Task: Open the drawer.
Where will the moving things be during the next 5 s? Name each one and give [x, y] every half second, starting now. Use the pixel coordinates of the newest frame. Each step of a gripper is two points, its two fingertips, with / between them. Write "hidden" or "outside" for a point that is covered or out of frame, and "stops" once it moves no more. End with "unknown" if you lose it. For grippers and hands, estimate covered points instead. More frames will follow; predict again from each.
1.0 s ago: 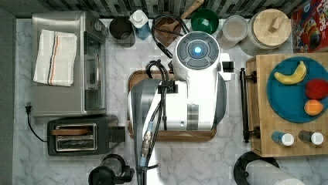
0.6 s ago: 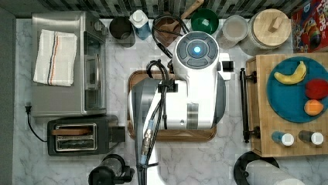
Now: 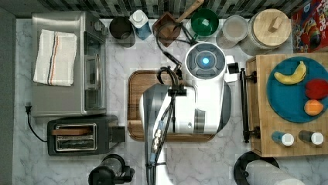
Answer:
wooden drawer with black handle: [281, 106] [281, 106] [281, 106] [281, 106] [281, 106] [281, 106] [281, 106] [281, 106] [281, 106] [278, 106] [262, 106]
robot gripper: [195, 62]/[197, 81] [203, 78]/[211, 95] [219, 84]/[229, 99] [236, 89]/[247, 102] [241, 93]/[253, 105] [243, 96]/[255, 107] [241, 98]/[252, 109] [240, 101]/[251, 111] [243, 103]/[253, 112] [239, 105]/[249, 114] [220, 106]/[230, 115]

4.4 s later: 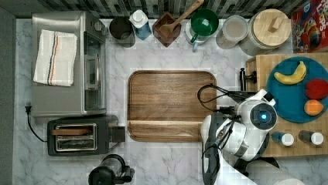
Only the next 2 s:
wooden drawer with black handle: [281, 106] [265, 106] [250, 107] [238, 107] [230, 107]
robot gripper: [243, 104]/[253, 113] [224, 106]/[234, 115] [205, 107]/[215, 116] [191, 108]/[200, 117] [179, 108]/[189, 118]

